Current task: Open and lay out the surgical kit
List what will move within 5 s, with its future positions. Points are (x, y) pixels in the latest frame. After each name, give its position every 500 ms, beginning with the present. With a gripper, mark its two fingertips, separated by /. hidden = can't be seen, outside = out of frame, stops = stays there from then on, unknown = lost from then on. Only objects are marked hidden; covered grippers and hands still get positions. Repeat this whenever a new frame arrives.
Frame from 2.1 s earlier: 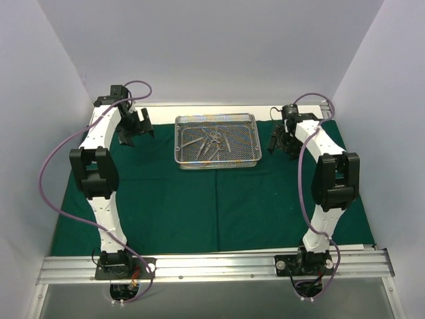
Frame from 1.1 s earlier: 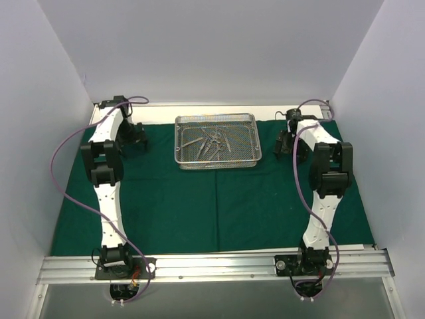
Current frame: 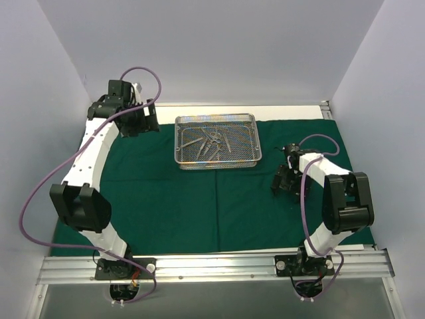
wire mesh instrument tray: (217, 141) (217, 141) (217, 141) (217, 141) (217, 141) (217, 141) (217, 141) (215, 141) (207, 141) (187, 154) (179, 167)
steel ring-handled forceps: (211, 136) (211, 136) hidden hidden hidden (211, 136) (210, 137) (210, 136) (201, 135) (175, 148) (166, 162)
large steel surgical scissors: (225, 138) (225, 138) (225, 138) (225, 138) (225, 138) (225, 138) (225, 139) (223, 138) (215, 137) (193, 147) (184, 160)
small steel surgical scissors: (211, 143) (211, 143) (211, 143) (211, 143) (211, 143) (211, 143) (210, 143) (209, 142) (201, 142) (178, 156) (170, 169)
left gripper: (135, 136)/(158, 131) (174, 131)/(193, 131) (189, 135)/(205, 136) (193, 141)/(208, 143) (194, 146)/(209, 148) (168, 133)/(186, 135) (165, 141)/(180, 141) (173, 143)/(176, 143) (164, 146)/(167, 146) (141, 166)/(144, 165) (132, 186)/(136, 184)
right gripper: (274, 195)/(297, 202) (276, 167)/(299, 175) (276, 162)/(299, 170) (275, 165)/(298, 173) (272, 166)/(295, 173) (253, 142)/(274, 147) (252, 143)/(267, 145) (252, 142)/(256, 142) (245, 140)/(248, 140) (227, 147)/(230, 146) (216, 155)/(220, 154)

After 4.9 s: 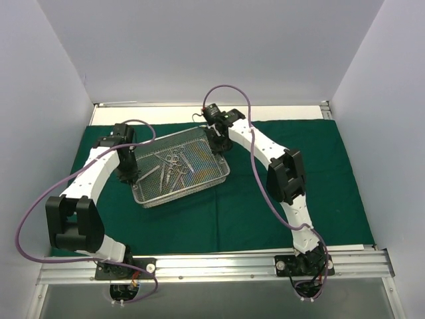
wire mesh instrument tray: (179, 166) (176, 173) (173, 178) stops
steel ring-handled forceps: (166, 161) (163, 168) (161, 173) (161, 173) (161, 173) (161, 173) (163, 176) (165, 176) (173, 171) (194, 164) (201, 160)
large steel surgical scissors: (184, 159) (181, 165) (179, 169) stops
small steel surgical scissors: (170, 168) (168, 175) (167, 180) stops
left gripper: (132, 184)/(135, 183) (131, 194)/(141, 190) (133, 197)/(148, 190) (144, 183)/(158, 175) (152, 175)/(164, 167) (158, 176)/(167, 169) (160, 177)/(165, 174) (162, 171)/(165, 170) (171, 161)/(174, 160) (197, 156)/(199, 155) (202, 155)/(204, 154)
right gripper: (217, 155)/(220, 154) (211, 159)/(218, 157) (211, 158)/(223, 157) (223, 145)/(243, 148) (235, 143)/(259, 147) (249, 144)/(273, 148) (249, 145)/(274, 148) (248, 143)/(273, 146) (239, 139)/(261, 143) (214, 136)/(227, 143) (208, 139)/(219, 146)

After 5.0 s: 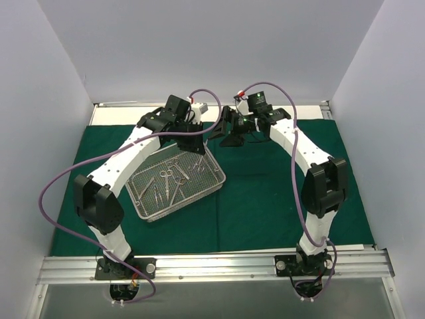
steel ring-handled forceps: (201, 159) (207, 160) (210, 162) (231, 160) (247, 156) (246, 155) (244, 154) (244, 155) (243, 153) stops
left gripper: (202, 155)/(204, 154) (205, 156)/(207, 154) (202, 155)/(209, 154) (189, 155)/(198, 154) (177, 156)/(186, 155) (172, 161)/(181, 159) (167, 165)/(177, 163) (167, 166)/(177, 164) (164, 169)/(174, 166) (162, 170)/(172, 167) (160, 170)/(170, 167)
right gripper: (208, 138)/(220, 146) (207, 145)/(211, 149) (212, 145)/(215, 148) (232, 143)/(235, 145) (247, 140)/(250, 141) (245, 139)/(248, 140) (242, 139)/(246, 140) (242, 139)/(246, 141) (241, 139)/(245, 140) (239, 137)/(243, 140) (234, 130)/(245, 133)

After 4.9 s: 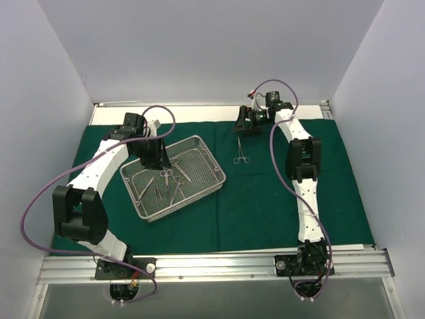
left gripper: (161, 170)/(171, 167) (153, 168)/(164, 166) (149, 172)/(158, 170) (151, 180)/(159, 178) (160, 177)/(167, 175) (163, 175)/(169, 174) (164, 176)/(169, 174) (165, 177)/(168, 176) (165, 173)/(171, 172) (165, 166)/(176, 164) (169, 169)/(179, 167)
right gripper: (232, 132)/(240, 136) (248, 113)/(270, 117) (242, 142)/(264, 145) (240, 138)/(261, 138) (243, 143)/(264, 143) (243, 145)/(263, 145) (242, 146)/(262, 146) (242, 146)/(262, 146) (228, 146)/(248, 146) (206, 146)/(223, 146) (221, 141)/(237, 143)

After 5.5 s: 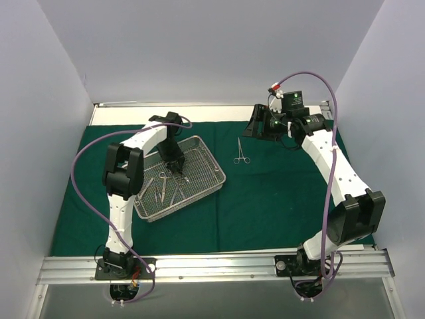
large steel surgical scissors: (179, 171) (176, 172) (184, 162) (192, 161) (197, 163) (199, 160) (202, 156) (209, 142) (206, 153) (214, 175) hidden
left gripper: (173, 173)/(181, 171) (176, 174)/(179, 173) (183, 164)/(186, 162) (191, 163)/(194, 161) (195, 166)/(198, 164) (197, 164)/(200, 162) (198, 162)/(205, 160) (204, 163)/(210, 161) (201, 174)/(207, 172) (207, 197)/(211, 194) (212, 210)/(216, 207)
right gripper: (243, 136)/(258, 139) (242, 137)/(258, 140) (219, 138)/(233, 143) (202, 141)/(214, 147) (198, 144)/(209, 150) (198, 146)/(204, 150) (201, 144)/(204, 146) (208, 133)/(212, 135) (222, 140)/(234, 142) (230, 172)/(246, 181) (218, 190)/(233, 204)

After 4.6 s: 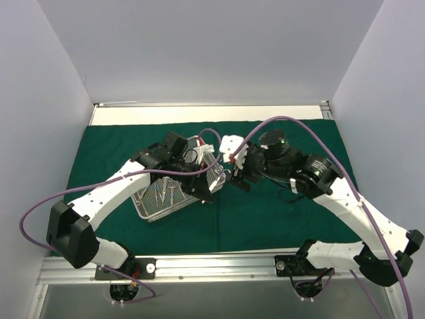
large steel surgical scissors: (216, 181) hidden hidden hidden hidden hidden hidden (250, 148) (254, 148) (258, 148) (257, 151)
left gripper: (209, 203)/(212, 200) (213, 212)/(217, 209) (212, 213)/(216, 211) (209, 213)/(213, 211) (207, 213)/(212, 210) (196, 200)/(205, 198) (159, 172)/(171, 167) (161, 170)/(173, 163) (163, 168)/(175, 161) stops
right gripper: (232, 181)/(248, 191) (214, 193)/(227, 208) (209, 196)/(221, 211) (207, 197)/(214, 208) (207, 199)/(211, 203) (213, 202)/(216, 205) (236, 171)/(240, 173) (247, 152)/(250, 152) (252, 152)/(255, 152) (256, 152)/(260, 152) (255, 154)/(259, 154)

